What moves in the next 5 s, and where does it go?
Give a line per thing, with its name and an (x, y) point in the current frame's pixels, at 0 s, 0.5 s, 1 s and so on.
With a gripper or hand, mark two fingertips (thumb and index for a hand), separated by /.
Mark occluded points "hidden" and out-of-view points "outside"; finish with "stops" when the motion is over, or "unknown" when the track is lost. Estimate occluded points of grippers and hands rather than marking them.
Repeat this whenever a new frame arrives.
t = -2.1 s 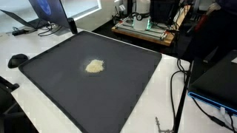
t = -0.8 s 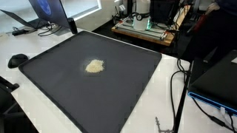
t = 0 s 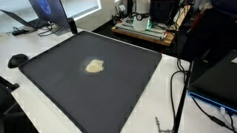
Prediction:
gripper: outside outside outside outside outside outside outside outside outside outside (101, 24)/(104, 24)

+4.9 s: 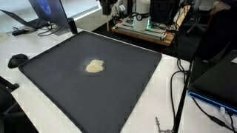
thin wooden stick: (107, 22) (99, 48) (98, 61) (94, 64) (87, 62) (55, 62) (7, 62) (67, 60) (79, 61) (80, 60) (85, 56)
white VR controller: hidden hidden hidden (224, 10) (206, 6) hidden hidden hidden hidden hidden hidden
human hand on the left: outside (230, 8)/(228, 15) (227, 11)/(223, 19) (217, 9)/(211, 19) (202, 5)/(197, 15) outside outside outside outside outside outside
gripper: (105, 14)/(107, 14) (97, 42)/(99, 43) (96, 56)/(97, 58) (92, 60)/(94, 62) (85, 59)/(86, 60) (78, 56)/(79, 57) (78, 56)/(79, 57) (75, 56)/(76, 57) (76, 57)/(76, 57) (77, 55)/(77, 56) (84, 51)/(83, 51)

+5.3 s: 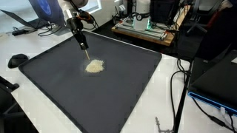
thin wooden stick: (87, 54) (88, 55) (88, 55) (88, 55) (86, 53) (84, 49) (89, 49) (86, 49) (95, 47) (100, 49) (102, 52)
gripper: (86, 50)/(86, 50) (88, 50)/(87, 50) (89, 51)/(88, 50) (89, 51)/(88, 51) (87, 50)/(86, 50) (84, 44)/(83, 44) (88, 44)/(88, 44) (86, 44)/(87, 45) (92, 40)/(94, 41) (101, 41)/(102, 43) (105, 48)/(106, 50)

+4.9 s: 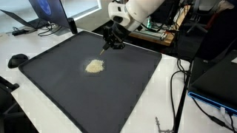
thin wooden stick: (103, 52) (101, 54) (99, 58) (97, 63) (92, 64) (91, 60) (92, 56) (93, 55) (95, 56) (95, 57) (94, 60)
gripper: (104, 47)/(106, 49) (105, 51)/(106, 53) (103, 57)/(104, 58) (101, 62)/(102, 63) (94, 63)/(96, 65) (92, 56)/(94, 58) (93, 52)/(95, 53) (92, 51)/(93, 51) (94, 52)/(95, 53) (94, 53)/(95, 54) (93, 56)/(94, 57)

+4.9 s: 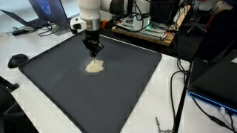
thin wooden stick: (94, 59) (94, 62) (94, 62) (94, 62) (94, 61) (96, 57) (98, 52) (102, 49) (102, 55) (101, 62) (100, 66)
gripper: (93, 56)/(94, 56) (93, 59)/(94, 60) (93, 59)/(94, 60) (92, 59)/(94, 60) (92, 57)/(94, 58) (93, 53)/(94, 54) (96, 47)/(98, 48) (103, 43)/(105, 44) (105, 53)/(107, 54) (104, 60)/(105, 62) (104, 66)/(106, 68)

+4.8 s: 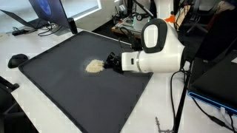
thin wooden stick: (101, 65) (99, 67) (93, 66) (88, 64) (89, 61) (88, 60) (88, 59) (85, 58) (83, 59) (81, 62) (81, 65)
gripper: (105, 64)/(106, 66) (102, 67)/(103, 68) (93, 64)/(95, 65) (86, 60)/(88, 61) (86, 56)/(88, 57) (85, 55)/(86, 56) (84, 55)/(86, 56) (82, 54)/(83, 54) (80, 54)/(80, 54) (78, 58)/(78, 57) (79, 61)/(79, 61)

